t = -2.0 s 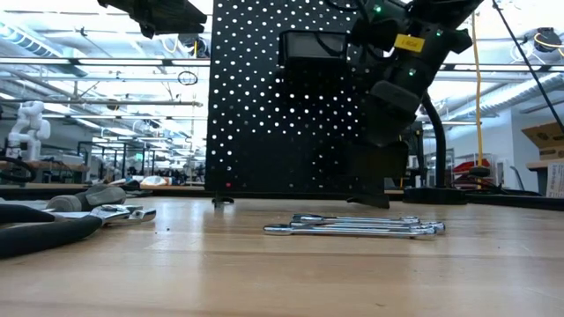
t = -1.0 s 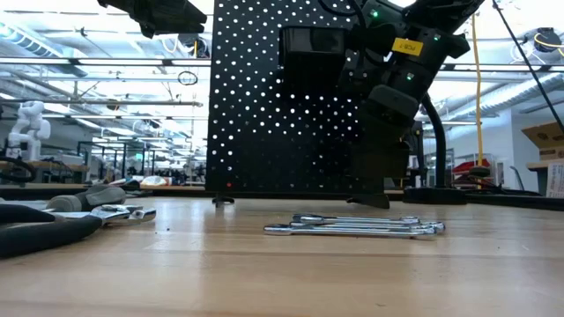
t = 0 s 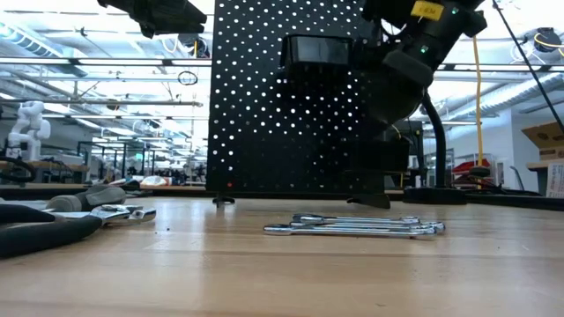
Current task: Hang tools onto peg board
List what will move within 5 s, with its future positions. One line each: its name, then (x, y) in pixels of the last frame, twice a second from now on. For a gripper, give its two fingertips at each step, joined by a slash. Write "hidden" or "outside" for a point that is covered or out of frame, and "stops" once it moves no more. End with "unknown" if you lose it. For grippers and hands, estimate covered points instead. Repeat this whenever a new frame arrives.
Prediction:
black pegboard: (296, 95) (296, 95) (297, 95) (298, 95) (298, 95) (299, 95) (306, 95) (317, 95) stops
deep black plastic bin: (317, 66) (315, 60) (316, 62) (317, 64) (318, 67) (318, 70) (328, 69) (343, 68) (345, 67) (345, 67) (341, 67)
shallow black tray: (375, 155) (375, 157) (376, 156) (376, 156) (376, 155) (375, 154) (386, 154) (403, 155) stops
robot's left gripper: (203, 30)/(206, 21) (203, 30)/(206, 21) (203, 30)/(206, 20) (204, 24)/(209, 14) (213, 32)/(218, 23) (205, 35)/(210, 27) (207, 50)/(210, 42) (225, 44)/(226, 37) (204, 24)/(210, 12) (199, 49)/(208, 31) (199, 58)/(209, 40)
robot's right gripper: (360, 137)/(360, 139) (357, 152)/(358, 151) (365, 162)/(366, 160) (360, 158)/(361, 157) (362, 137)/(358, 137) (392, 93)/(384, 97) (407, 110)/(406, 110) (401, 129)/(401, 129) (450, 110)/(450, 110) (420, 79)/(420, 79) (402, 120)/(401, 123)

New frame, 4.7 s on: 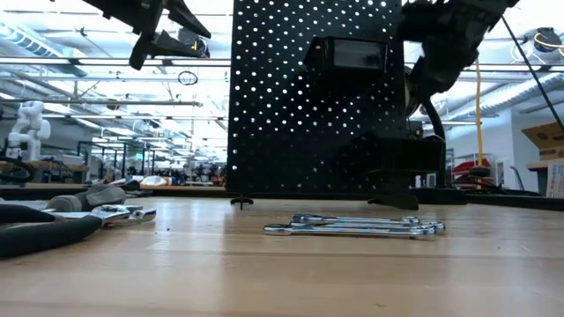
black pegboard: (317, 95) (313, 95) (308, 95) (308, 95) (307, 95) (303, 95) stops
deep black plastic bin: (345, 67) (338, 68) (330, 69) (330, 69) (328, 69) (322, 70) (317, 71) stops
shallow black tray: (405, 155) (397, 155) (390, 156) (390, 155) (387, 156) (381, 158) (374, 158) stops
robot's left gripper: (200, 55)/(210, 37) (198, 61)/(208, 43) (199, 58)/(209, 40) (199, 58)/(209, 40) (201, 54)/(211, 35) (202, 52)/(211, 33) (202, 52)/(211, 33) (202, 52)/(211, 33) (209, 38)/(209, 37) (223, 62)/(223, 62) (250, 60)/(251, 60)
robot's right gripper: (415, 98)/(415, 98) (397, 132)/(396, 138) (388, 146)/(389, 150) (377, 120)/(378, 128) (380, 111)/(380, 123) (376, 142)/(375, 148) (371, 146)/(373, 153) (364, 111)/(370, 122) (374, 70)/(378, 77) (377, 66)/(377, 66) (384, 104)/(384, 104)

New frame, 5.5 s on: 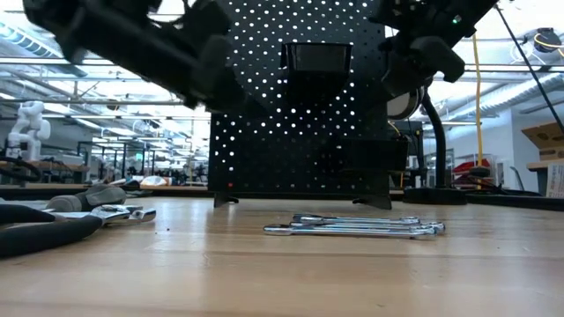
deep black plastic bin: (316, 71) (316, 71) (317, 55) (317, 43) (316, 41) (316, 41) (316, 41) (316, 40) (315, 36) (314, 30) (313, 27)
robot's left gripper: (265, 111)/(265, 111) (295, 104)/(296, 104) (301, 73)/(303, 72) (301, 56)/(303, 54) (301, 55)/(303, 54) (301, 55)/(302, 53) (301, 55)/(302, 53) (301, 55)/(302, 54) (301, 54)/(302, 53) (300, 43)/(302, 41) (300, 42)/(302, 41)
robot's right gripper: (365, 103)/(365, 103) (357, 94)/(357, 94) (357, 94)/(357, 94) (362, 99)/(361, 99) (359, 135)/(358, 134) (357, 151)/(356, 150) (355, 152)/(356, 151) (357, 153)/(355, 151) (352, 149)/(349, 147) (356, 150)/(345, 143) (360, 153)/(348, 147)

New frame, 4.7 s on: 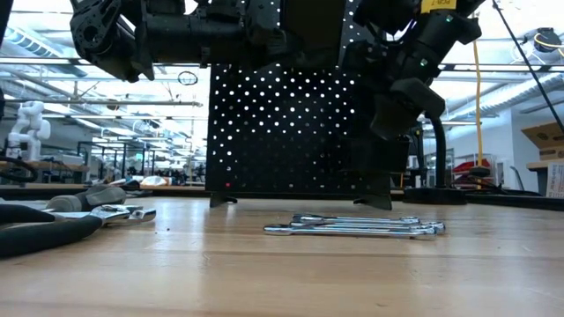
robot's right gripper: (358, 151)/(346, 144) (362, 154)/(350, 148) (369, 158)/(357, 154) (372, 170)/(358, 166) (368, 136)/(354, 133) (372, 87)/(363, 94) (365, 115)/(356, 119) (373, 138)/(367, 139) (363, 146)/(364, 148) (352, 154)/(360, 157) (351, 167)/(362, 167)

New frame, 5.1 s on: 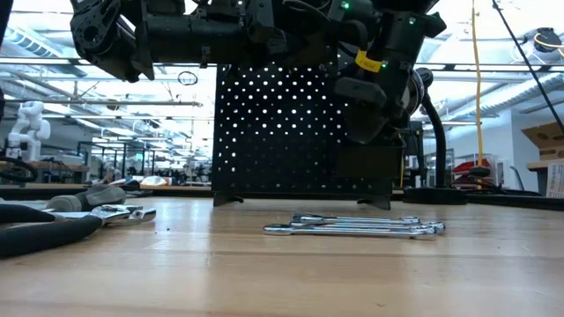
black pegboard: (302, 95) (299, 95) (296, 95) (293, 95) (291, 95) (288, 95) (285, 95) (287, 95) (291, 95) stops
deep black plastic bin: (303, 27) (302, 27) (300, 28) (297, 29) (293, 30) (288, 30) (285, 29) (286, 29) (291, 29) (293, 30) (295, 34)
robot's right gripper: (352, 167)/(362, 168) (348, 175)/(359, 176) (347, 174)/(357, 173) (351, 163)/(359, 159) (354, 166)/(358, 165) (345, 181)/(350, 179) (344, 181)/(347, 181) (343, 172)/(346, 172) (344, 149)/(346, 151) (347, 133)/(348, 135) (356, 135)/(356, 137)

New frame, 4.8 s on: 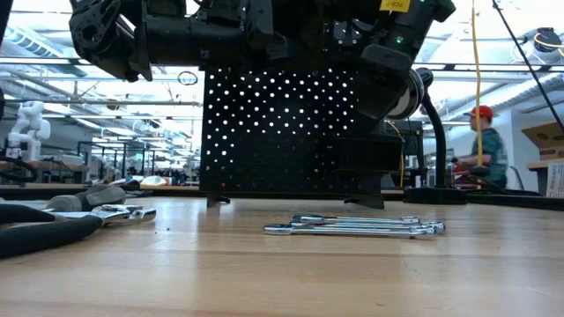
deep black plastic bin: (293, 31) (298, 39) (299, 44) (300, 49) (300, 55) (300, 49) stops
flat gray block: hidden (375, 139) (378, 135) (381, 130) (384, 126) (387, 117) (426, 94) (435, 153) (424, 213) stops
robot's left gripper: (301, 48)/(303, 46) (304, 37)/(305, 35) (303, 43)/(304, 41) (301, 59)/(303, 57) (300, 59)/(302, 57) (299, 56)/(301, 55) stops
robot's right gripper: (355, 136)/(355, 138) (357, 135)/(357, 137) (362, 136)/(361, 137) (363, 123)/(362, 125) (365, 121)/(363, 123) (366, 113)/(364, 115) (405, 75)/(397, 83) (421, 157)/(408, 159) (405, 134)/(388, 137) (351, 41)/(351, 44) (335, 32)/(335, 32)

